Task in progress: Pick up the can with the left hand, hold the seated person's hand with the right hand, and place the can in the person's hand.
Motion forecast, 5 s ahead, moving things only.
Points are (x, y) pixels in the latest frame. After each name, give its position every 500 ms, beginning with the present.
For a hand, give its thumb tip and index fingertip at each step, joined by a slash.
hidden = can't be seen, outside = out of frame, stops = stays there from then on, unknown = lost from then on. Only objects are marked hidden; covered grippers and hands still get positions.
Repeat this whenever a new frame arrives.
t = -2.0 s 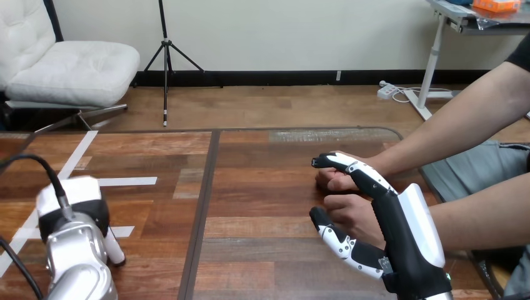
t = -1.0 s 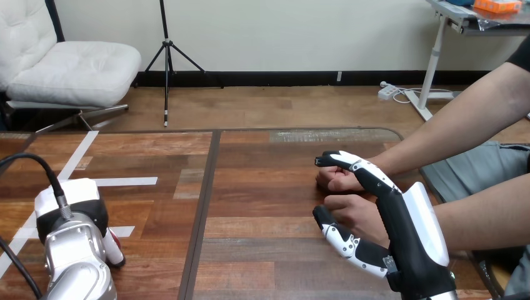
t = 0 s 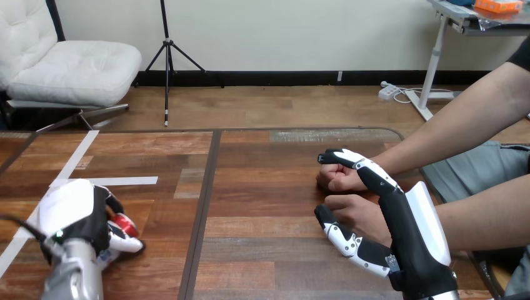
red and white can: (112, 240) (119, 238) (122, 233) (126, 228) (137, 214) (147, 201) (148, 196) (147, 199) (165, 203) (188, 202) (210, 199)
left robot hand: (142, 246)/(123, 213) (152, 239)/(130, 206) (154, 231)/(131, 199) (156, 225)/(133, 193) (164, 213)/(140, 180) (173, 201)/(148, 167) (175, 197)/(148, 163) (174, 200)/(147, 166) (190, 203)/(161, 171) (212, 202)/(183, 169) (236, 200)/(205, 166)
right robot hand: (319, 209)/(318, 158) (318, 209)/(318, 158) (317, 209)/(318, 159) (317, 209)/(318, 158) (317, 210)/(317, 159) (316, 211)/(317, 159) (316, 211)/(317, 160) (315, 213)/(315, 164) (315, 210)/(317, 160) (319, 204)/(321, 155) (324, 198)/(326, 150)

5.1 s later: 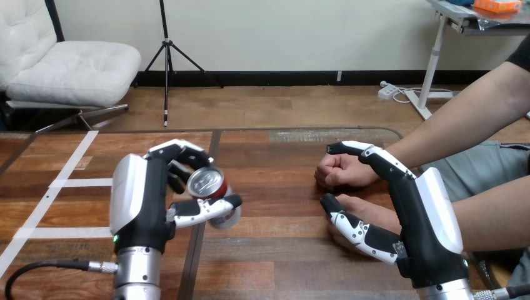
red and white can: (214, 198) (220, 197) (224, 206) (228, 208) (239, 210) (245, 217) (244, 222) stops
left robot hand: (240, 200)/(210, 165) (247, 200)/(217, 162) (251, 209)/(221, 170) (255, 211)/(224, 172) (265, 214)/(234, 175) (272, 221)/(242, 181) (272, 227)/(241, 187) stops
right robot hand: (325, 197)/(327, 149) (328, 199)/(331, 149) (335, 201)/(341, 148) (352, 214)/(360, 151) (369, 245)/(374, 162) (383, 260)/(383, 178) (407, 278)/(401, 198) (420, 283)/(414, 206) (432, 276)/(422, 203) (442, 269)/(430, 196) (448, 260)/(435, 188)

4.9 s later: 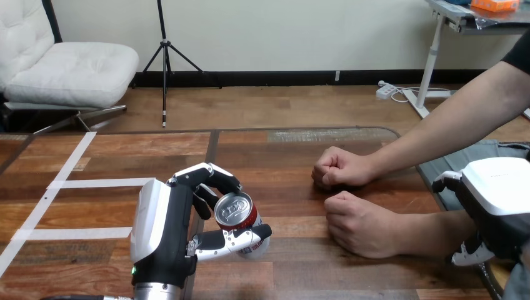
red and white can: (242, 225) (242, 225) (241, 224) (237, 217) (235, 206) (235, 202) (230, 201) (226, 200) stops
left robot hand: (270, 230)/(239, 190) (270, 230)/(239, 190) (269, 228)/(238, 189) (265, 221)/(233, 182) (263, 212)/(232, 172) (263, 208)/(230, 168) (258, 206)/(225, 167) (254, 205)/(222, 167) stops
right robot hand: (448, 260)/(436, 189) (447, 257)/(434, 186) (438, 257)/(424, 187) (431, 256)/(414, 189) (427, 258)/(407, 192) (423, 263)/(401, 199) (424, 269)/(400, 206) (429, 274)/(404, 209) (433, 277)/(410, 212) (436, 273)/(414, 213) (435, 265)/(416, 213)

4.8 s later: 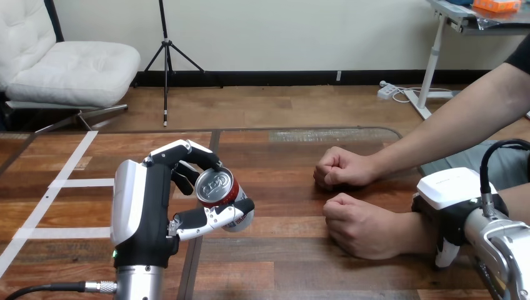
right robot hand: (437, 267)/(417, 214) (431, 262)/(414, 212) (424, 258)/(412, 211) (419, 259)/(410, 209) (417, 259)/(411, 208) (416, 252)/(410, 205) (415, 245)/(409, 201) (414, 240)/(408, 197) (413, 238)/(406, 196) (411, 238)/(404, 196) (407, 236)/(398, 194)
human hand on the right: (325, 203)/(331, 212) (325, 202)/(330, 211) (324, 201)/(330, 211) (322, 201)/(328, 211) (321, 201)/(327, 211) (318, 200)/(323, 212) (313, 198)/(318, 213) (311, 196)/(316, 213) (311, 197)/(315, 214) (310, 198)/(314, 216) (309, 197)/(311, 216)

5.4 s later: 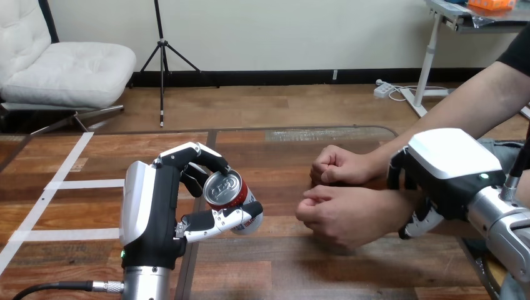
red and white can: (234, 201) (233, 202) (232, 202) (231, 203) (230, 203) (232, 201) (234, 200) (240, 197) (252, 197) (259, 194) (258, 192)
left robot hand: (262, 207)/(228, 170) (262, 207)/(228, 170) (261, 208)/(227, 171) (260, 208)/(226, 171) (258, 208)/(224, 172) (260, 206)/(226, 170) (262, 205)/(229, 168) (267, 202)/(234, 165) (279, 203)/(247, 164) (288, 201)/(256, 162) (286, 199)/(254, 159)
right robot hand: (402, 234)/(393, 190) (397, 227)/(387, 181) (392, 223)/(381, 175) (388, 221)/(379, 173) (385, 218)/(376, 170) (382, 219)/(372, 170) (380, 220)/(368, 171) (376, 220)/(364, 171) (369, 219)/(357, 169) (359, 217)/(346, 168) (352, 218)/(338, 168)
human hand on the right: (304, 194)/(305, 215) (291, 186)/(273, 225) (281, 175)/(260, 240) (278, 171)/(256, 239) (276, 167)/(253, 238) (273, 167)/(249, 238) (270, 168)/(246, 239) (267, 169)/(243, 239) (263, 166)/(237, 235) (262, 167)/(232, 228) (262, 171)/(239, 222)

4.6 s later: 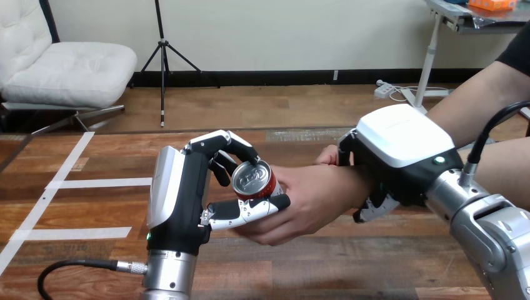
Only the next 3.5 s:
red and white can: (260, 193) (258, 191) (257, 191) (257, 191) (257, 191) (259, 188) (263, 186) (268, 183)
left robot hand: (289, 201)/(257, 161) (286, 198)/(253, 159) (285, 197)/(253, 159) (285, 197)/(252, 158) (286, 196)/(253, 158) (287, 196)/(255, 156) (291, 200)/(263, 155) (296, 208)/(276, 154)
right robot hand: (357, 217)/(344, 167) (351, 218)/(337, 168) (350, 218)/(336, 168) (349, 218)/(336, 168) (350, 219)/(334, 167) (356, 221)/(332, 163) (360, 221)/(329, 156) (363, 220)/(325, 146)
human hand on the right: (262, 167)/(231, 226) (263, 172)/(241, 221) (263, 172)/(241, 221) (263, 172)/(240, 221) (263, 172)/(241, 220) (265, 170)/(243, 219) (268, 170)/(246, 214) (271, 169)/(251, 207)

